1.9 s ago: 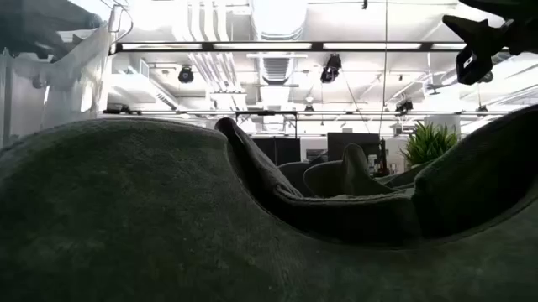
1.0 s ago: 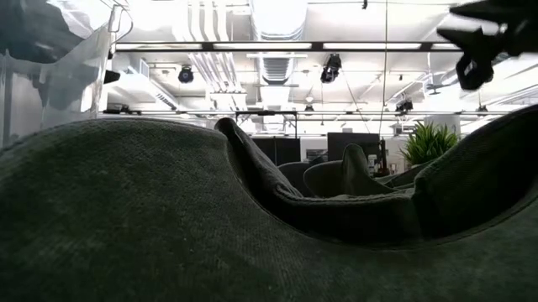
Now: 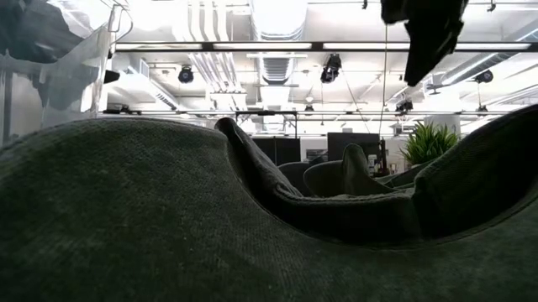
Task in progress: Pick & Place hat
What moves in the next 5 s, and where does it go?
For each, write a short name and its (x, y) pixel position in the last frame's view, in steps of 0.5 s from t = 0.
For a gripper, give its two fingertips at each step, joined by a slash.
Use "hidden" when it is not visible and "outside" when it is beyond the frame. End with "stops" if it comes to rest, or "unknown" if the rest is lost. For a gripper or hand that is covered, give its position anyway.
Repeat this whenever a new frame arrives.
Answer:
olive green cap: (365, 176) (365, 176) (365, 176) (372, 164) (368, 169) (367, 171) (367, 171) (366, 171) (366, 173) (371, 168) (353, 97)
left gripper: (120, 75)/(116, 77) (119, 70)/(115, 72) (119, 65)/(114, 67) stops
right gripper: (405, 82)/(413, 86) (401, 128)/(409, 131) (398, 174)/(406, 176) (408, 179)/(419, 181) (401, 177)/(415, 181) (401, 178)/(424, 182) (403, 179)/(432, 183) (406, 185)/(436, 187) (407, 189)/(429, 190) (397, 172)/(409, 172) (350, 88)/(356, 86)

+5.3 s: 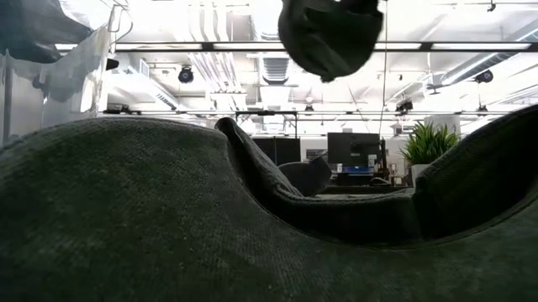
olive green cap: (330, 32) (288, 37) (247, 42) (226, 45) (222, 47) (220, 50) (213, 52) (198, 56) (184, 67) (176, 76) (171, 84)
left gripper: (119, 64)/(114, 65) (112, 46)/(108, 48) (106, 28)/(102, 31) (123, 12)/(123, 15) (154, 0)/(160, 6) (162, 3)/(167, 20) (170, 18)/(170, 22) (157, 27)/(156, 30) (145, 41)/(144, 45) (139, 55)/(137, 58) (136, 66)/(134, 69)
right gripper: (309, 17)/(314, 12) (279, 20)/(283, 15) (249, 24)/(252, 19) (234, 24)/(238, 19) (234, 23)/(237, 18) (235, 22)/(238, 17) (235, 18)/(238, 12) (249, 31)/(247, 18) (265, 20)/(264, 7) (275, 12)/(274, 0) (279, 10)/(280, 0)

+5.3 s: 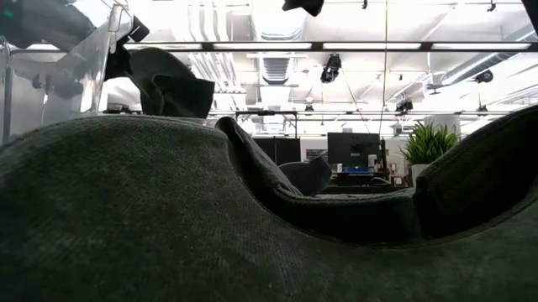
olive green cap: (168, 89) (169, 95) (173, 104) (177, 115) (178, 124) (176, 131) (175, 134) (175, 133) (175, 132) (173, 134) (171, 137)
clear plastic bin: (153, 154) (154, 154) (157, 154) (160, 153) (162, 152) stops
left gripper: (134, 73)/(132, 76) (135, 79)/(133, 82) (138, 89)/(136, 92) (142, 102)/(140, 104) (142, 108)/(139, 111) (139, 111)/(136, 113) (138, 110)/(134, 113) (137, 108)/(134, 111) stops

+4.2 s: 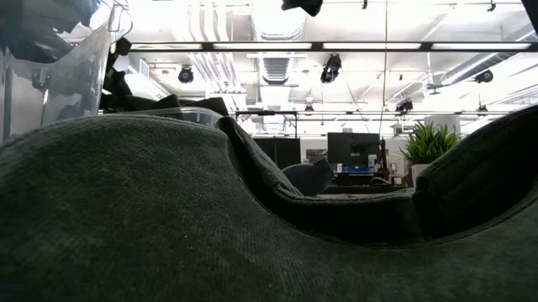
olive green cap: (175, 132) (172, 135) (170, 139) (168, 141) (168, 141) (170, 139) (170, 140) (173, 140) hidden hidden hidden
left gripper: (137, 104)/(134, 107) (137, 105)/(134, 108) (138, 105)/(134, 109) (139, 102)/(130, 110) (143, 91)/(123, 110) (151, 85)/(131, 107) (146, 84)/(128, 107) (145, 62)/(126, 82) (164, 38)/(147, 61) (186, 10)/(175, 38) (179, 10)/(169, 38)
right gripper: (282, 9)/(283, 0) (282, 11)/(283, 1) (282, 12)/(283, 3) (282, 13)/(283, 3) (283, 13)/(283, 3) (285, 10)/(285, 1) (288, 3)/(289, 0) (289, 3)/(290, 0) (296, 7)/(296, 1) (305, 13)/(305, 3) outside

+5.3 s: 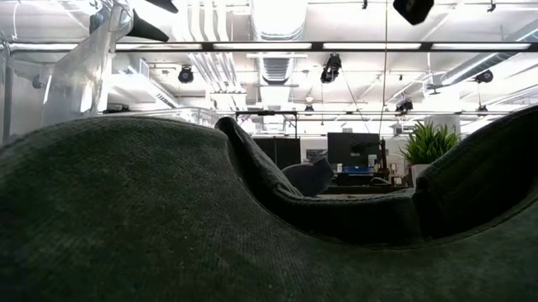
right gripper: outside outside outside outside outside outside (518, 96)/(536, 21) (515, 121)/(536, 59) (497, 139)/(536, 94) (505, 155)/(536, 127) (497, 172)/(526, 159)

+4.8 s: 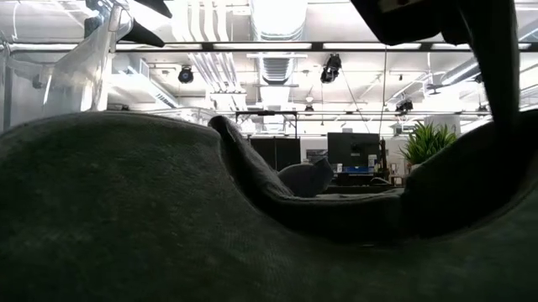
olive green cap: (255, 215) (250, 217) (342, 167) (383, 102) (364, 41) (321, 15) (287, 18) (259, 17) (245, 18) (243, 17) (240, 15)
left gripper: (171, 17)/(165, 45) (171, 17)/(165, 45) (170, 16)/(165, 45) (171, 13)/(165, 44) (173, 11)/(166, 43) (175, 14)/(164, 42) (169, 15)/(152, 36) (158, 6)/(134, 17) (157, 1)/(132, 5) (173, 0)/(168, 13) (191, 0)/(195, 14)
right gripper: (509, 166)/(536, 147) (477, 180)/(509, 176) outside outside outside outside outside (256, 2)/(261, 0) (255, 8)/(259, 4) stops

